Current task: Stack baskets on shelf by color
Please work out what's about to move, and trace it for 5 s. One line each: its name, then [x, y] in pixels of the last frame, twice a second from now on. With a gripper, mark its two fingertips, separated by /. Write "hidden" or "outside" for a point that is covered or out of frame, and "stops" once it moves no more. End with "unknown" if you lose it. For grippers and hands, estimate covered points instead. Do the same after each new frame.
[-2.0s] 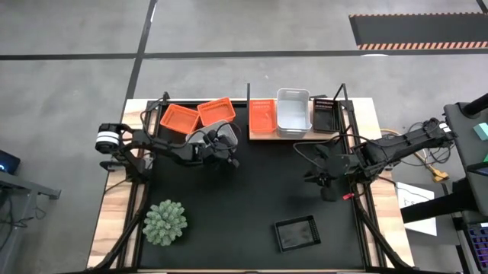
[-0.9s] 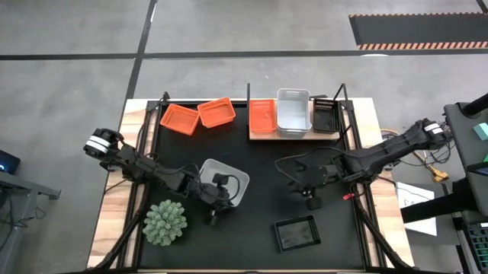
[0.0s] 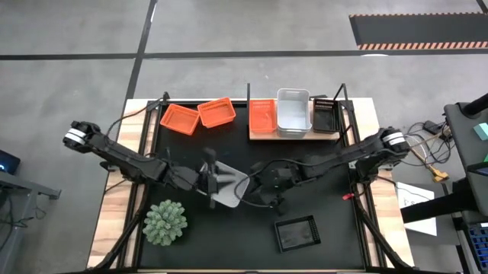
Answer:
white plastic basket: [223, 183] [220, 183] [226, 180] [232, 174] [258, 146] [272, 129] [287, 112] [295, 103] [294, 107] stops
left gripper: [235, 174]/[235, 182] [230, 165]/[230, 168] [229, 162]/[230, 164] [226, 158]/[227, 161] stops
right gripper: [250, 187]/[258, 200] [238, 183]/[247, 193] [239, 180]/[241, 183] [244, 174]/[246, 177] [273, 148]/[275, 150] [287, 132]/[289, 134] [301, 115]/[303, 117] [308, 107]/[311, 109] [307, 110]/[309, 112] [305, 112]/[311, 113] [306, 119]/[313, 122]

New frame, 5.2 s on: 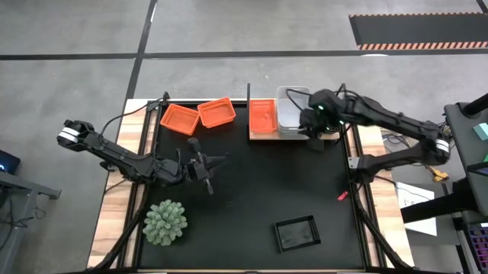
orange plastic basket: [217, 113] [217, 113] [217, 113] [217, 113] [217, 114] [217, 115] [214, 132] [235, 182] [244, 192] stops
left gripper: [226, 156]/[227, 160] [222, 139]/[225, 143] [214, 121]/[217, 132] [213, 118]/[215, 128] [214, 121]/[215, 127] [215, 123]/[216, 127] [208, 141]/[208, 143] [223, 189]/[222, 191] [232, 198]/[231, 200] stops
right gripper: [307, 123]/[313, 127] [307, 153]/[309, 157] [304, 157]/[306, 161] [303, 159]/[306, 162] [303, 159]/[306, 162] [303, 160]/[306, 163] [303, 168]/[306, 171] [286, 177]/[293, 184] [267, 183]/[279, 193] [255, 193]/[267, 199] [260, 196]/[262, 198]

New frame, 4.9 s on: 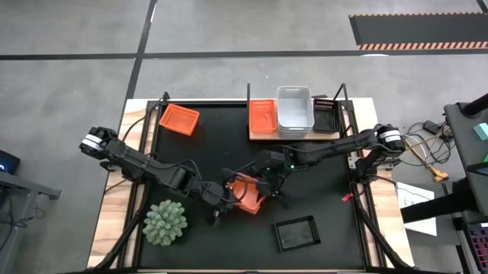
orange plastic basket: [246, 193] [257, 186] [269, 169] [274, 144] [270, 129] [265, 115] [263, 112] [262, 115] stops
left gripper: [233, 198]/[233, 200] [231, 186]/[228, 196] [229, 172]/[225, 188] [226, 162]/[225, 177] [224, 157]/[225, 171] [223, 152]/[226, 165] [222, 150]/[226, 162] [222, 150]/[226, 162] [221, 148]/[225, 160] [215, 138]/[220, 147] [207, 130]/[213, 138]
right gripper: [258, 197]/[261, 199] [268, 191]/[270, 193] [278, 175]/[281, 176] [285, 149]/[287, 150] [280, 134]/[282, 135] [275, 119]/[277, 121] [272, 115]/[275, 116] [271, 118]/[275, 119] [272, 122]/[280, 123] [287, 137]/[295, 142] [296, 160]/[301, 166]

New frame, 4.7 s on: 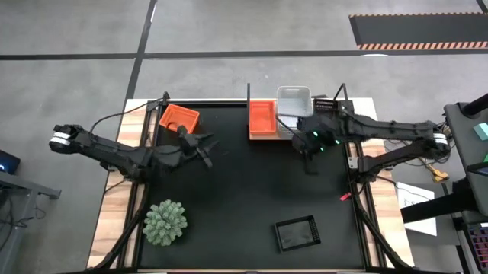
orange plastic basket: [180, 119] [180, 119] [180, 119] [180, 119] [192, 133] [207, 147] [231, 159] [244, 165] [248, 166] stops
left gripper: [213, 134]/[218, 142] [204, 127]/[210, 135] [191, 119]/[201, 126] [190, 122]/[195, 125] [203, 139]/[206, 141] [215, 155]/[217, 157] [229, 167]/[231, 169] [237, 172]/[238, 174] [244, 170]/[244, 176] [251, 166]/[250, 177] [242, 161]/[241, 171]
right gripper: [294, 143]/[301, 149] [298, 170]/[300, 177] [298, 171]/[299, 177] [298, 171]/[299, 177] [298, 174]/[299, 179] [297, 176]/[299, 181] [295, 176]/[297, 182] [289, 178]/[292, 183] [280, 179]/[285, 186] [270, 180]/[276, 188] [260, 177]/[269, 185]

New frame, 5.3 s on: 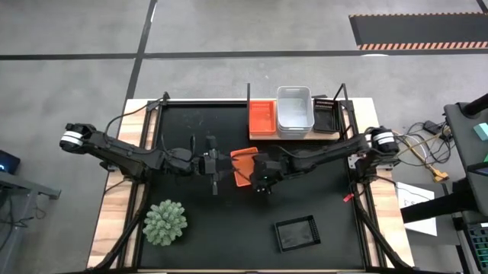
orange plastic basket: [248, 167] [248, 167] [250, 168] [252, 169] [258, 157] [266, 142] [274, 128] [276, 111] [270, 106] [264, 109] [263, 113]
right gripper: [254, 175]/[264, 181] [254, 171]/[260, 175] [257, 172]/[261, 175] [259, 173]/[262, 175] [266, 165]/[269, 167] [274, 155]/[276, 156] [282, 144]/[284, 146] [284, 124]/[286, 126] [279, 115]/[282, 116] [274, 115]/[277, 116] [273, 118]/[275, 120]

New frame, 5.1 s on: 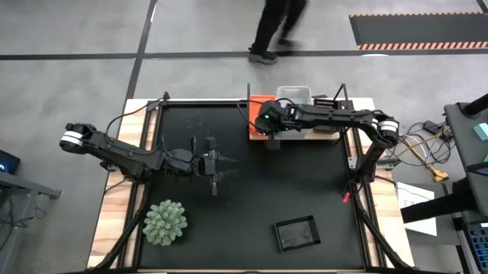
black plastic basket: [297, 234] [297, 234] [297, 234] [297, 234] [296, 233] [294, 231] [301, 190] [301, 177] [299, 176] stops
right gripper: [273, 119]/[275, 120] [271, 119]/[280, 120] [282, 145]/[292, 148] [281, 196]/[293, 200] [279, 217]/[288, 220] [281, 220]/[283, 221] [291, 179]/[293, 180] [294, 175]/[298, 179] [294, 179]/[298, 182] [294, 183]/[298, 185] [294, 185]/[297, 187]

